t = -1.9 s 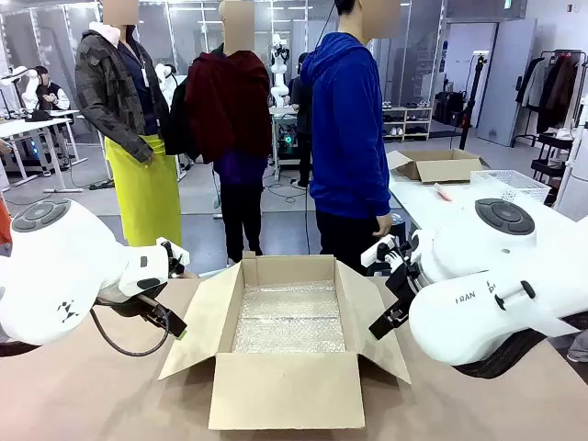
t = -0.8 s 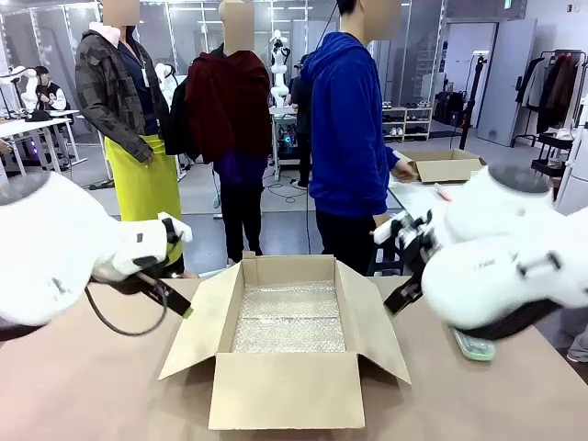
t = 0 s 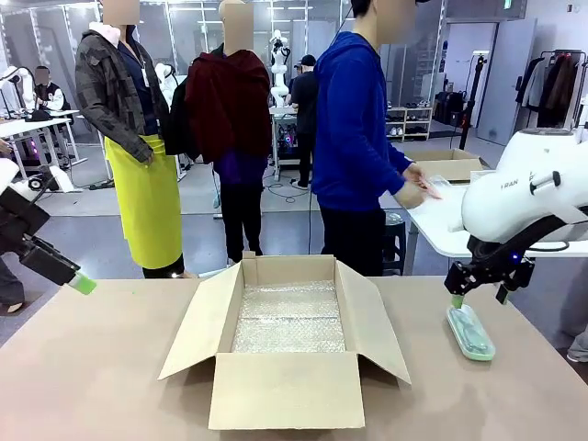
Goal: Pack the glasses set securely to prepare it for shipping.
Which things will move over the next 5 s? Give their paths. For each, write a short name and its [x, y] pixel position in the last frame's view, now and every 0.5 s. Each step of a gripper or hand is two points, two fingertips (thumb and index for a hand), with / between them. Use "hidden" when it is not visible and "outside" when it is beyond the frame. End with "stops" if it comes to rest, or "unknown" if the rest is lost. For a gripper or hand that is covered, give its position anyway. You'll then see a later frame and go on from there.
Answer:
green glasses case: [470, 332] [470, 332] [470, 332] [470, 332] [470, 332] [468, 329] [459, 288] [403, 277] [337, 274] [295, 280] [293, 296]
hand on the left: [424, 193]/[423, 202] outside outside [447, 145]/[450, 156] [432, 144]/[438, 152] [430, 143]/[436, 149] [426, 149]/[431, 159] outside outside outside outside
hand on the right: [420, 183]/[430, 186] [408, 171]/[414, 178] outside outside outside outside outside outside outside outside outside
robot's right gripper: [501, 302]/[458, 305] [500, 303]/[457, 306] [500, 327]/[457, 327] [501, 334]/[458, 332] [485, 335]/[454, 333] [479, 334]/[452, 332] [467, 287]/[446, 295] [397, 254]/[395, 271] [318, 251]/[319, 267] [291, 276]/[288, 291] [292, 283]/[288, 303]

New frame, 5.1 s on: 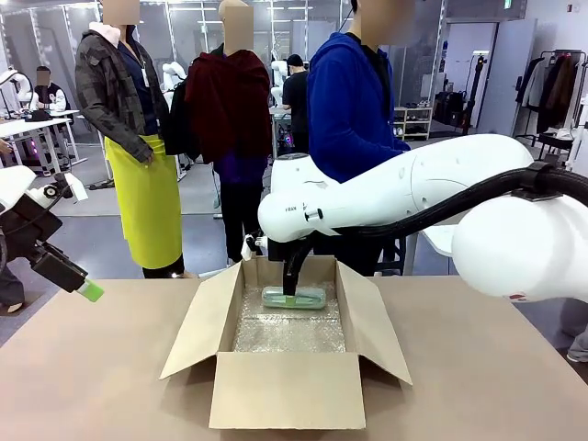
pink glasses case: hidden hidden hidden hidden [394, 175] [398, 176] [400, 177] [400, 178] [401, 178] [402, 177] [408, 176]
hand on the left: outside outside [366, 176]/[367, 187] [366, 175]/[367, 187] [386, 172]/[388, 190] [394, 171]/[397, 190] [396, 171]/[398, 190] [396, 171]/[398, 190] [396, 171]/[398, 190] [398, 170]/[399, 189] [404, 169]/[404, 189]
hand on the right: outside outside outside outside [389, 167]/[396, 194] [393, 167]/[399, 193] [394, 167]/[401, 194] [394, 167]/[401, 194] [394, 167]/[402, 194] [396, 167]/[403, 193] [402, 166]/[407, 193]
robot's right gripper: [292, 286]/[289, 303] [293, 284]/[290, 301] [293, 285]/[290, 301] [293, 285]/[290, 301] [302, 245]/[299, 261] [360, 228]/[350, 240] [436, 242]/[423, 252] [499, 256]/[486, 268] stops

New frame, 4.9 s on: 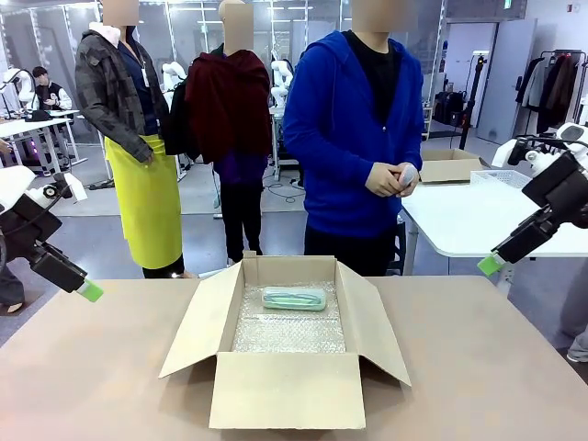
pink glasses case: [406, 175] [415, 176] [422, 177] [423, 181] [416, 185] [401, 195] [394, 204] [400, 202] [413, 194] [419, 195] [421, 197]
hand on the left: [402, 169]/[402, 189] [411, 169]/[410, 189] [419, 169]/[417, 189] [422, 171]/[418, 192] [412, 176]/[411, 197] [394, 188]/[394, 208] [387, 196]/[389, 216] [389, 196]/[398, 213] [401, 193]/[409, 206] [407, 192]/[410, 204] [409, 193]/[412, 205]
hand on the right: [401, 166]/[405, 193] [409, 166]/[412, 193] [416, 167]/[419, 193] [416, 169]/[420, 195] [409, 173]/[414, 199] [396, 183]/[402, 207] [390, 191]/[401, 213] [392, 190]/[409, 211] [402, 186]/[419, 206] [409, 185]/[422, 206] [412, 187]/[424, 207]

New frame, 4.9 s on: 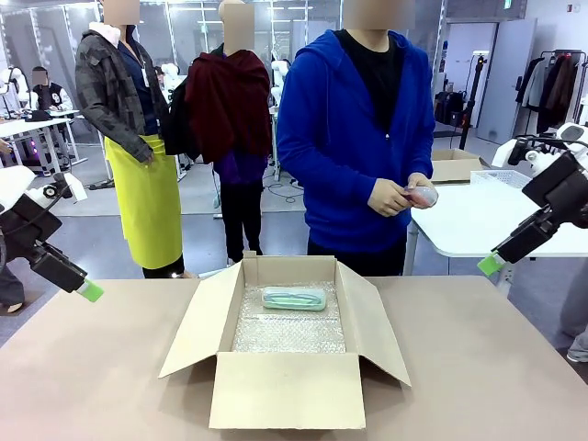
pink glasses case: [421, 197] [424, 198] [425, 198] [424, 198] [422, 198] [420, 198] [418, 199] [418, 199] [419, 197] [424, 199] [435, 206]
hand on the left: [409, 193]/[412, 205] [411, 194]/[413, 207] [412, 194]/[414, 207] [413, 194]/[413, 207] [410, 194]/[411, 207] [408, 195]/[409, 207] [406, 195]/[408, 208] [405, 196]/[407, 209] [405, 198]/[406, 212] [372, 218]/[371, 230] [290, 262]/[282, 270]
hand on the right: [412, 186]/[424, 207] [413, 187]/[426, 209] [415, 188]/[427, 209] [414, 188]/[427, 209] [412, 188]/[425, 209] [410, 188]/[424, 209] [408, 189]/[422, 210] [407, 189]/[421, 210] [410, 188]/[424, 209] [418, 189]/[432, 211] [430, 194]/[449, 220]

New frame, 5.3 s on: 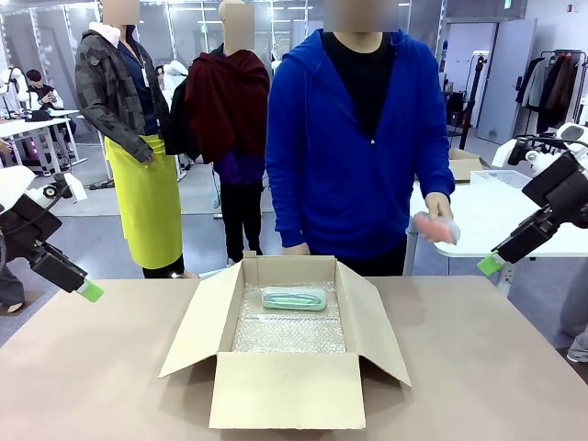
pink glasses case: [436, 228] [445, 286] [449, 313] [446, 316] [446, 317] [446, 317] [446, 317] [447, 318] [449, 310] [455, 291] [443, 255]
hand on the left: [309, 259]/[300, 270] [272, 254]/[265, 262] outside outside outside [365, 253]/[356, 261] [420, 223]/[412, 232] [432, 199]/[424, 212] [447, 196]/[442, 210] [480, 203]/[479, 215] [474, 203]/[470, 215]
hand on the right: [432, 219]/[453, 238] [429, 281]/[465, 294] [441, 278]/[476, 285] [458, 229]/[480, 230] [431, 209]/[448, 210] [410, 209]/[428, 206] [407, 191]/[417, 189] outside outside outside outside
robot's right gripper: [497, 256]/[484, 269] [497, 256]/[484, 269] [497, 256]/[484, 269] [494, 263]/[471, 267] [475, 279]/[445, 278] [472, 308]/[441, 308] [467, 314]/[436, 314] [461, 321]/[431, 321] [452, 321]/[436, 321] [462, 291]/[436, 291] [458, 248]/[446, 259]

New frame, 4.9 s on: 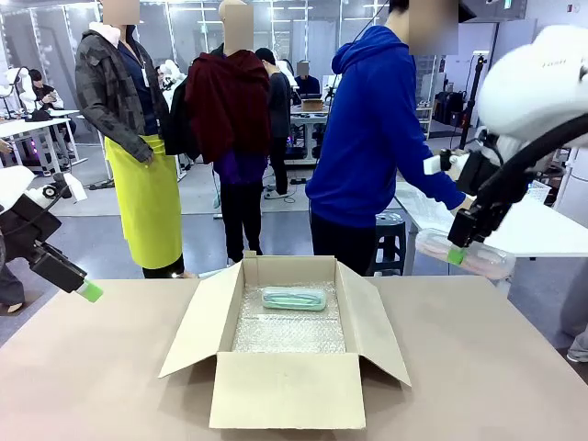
pink glasses case: [465, 255] [356, 255] [304, 283] [287, 311] [291, 330] stops
small brown cardboard box: [439, 165] [439, 165] hidden hidden hidden hidden hidden hidden hidden hidden [447, 191]
hand on the left: [479, 202]/[475, 215] [457, 206]/[451, 215] outside outside outside outside outside [462, 101]/[466, 111] [464, 118]/[466, 128] [468, 147]/[465, 157] [471, 169]/[466, 179]
robot's right gripper: [469, 253]/[452, 261] [363, 250]/[362, 266] [287, 270]/[282, 285] [286, 316]/[281, 332] [294, 316]/[287, 339] [290, 311]/[283, 334] [291, 311]/[284, 334] [291, 311]/[284, 334] [303, 300]/[296, 322] [386, 262]/[370, 280] [479, 280]/[455, 293]

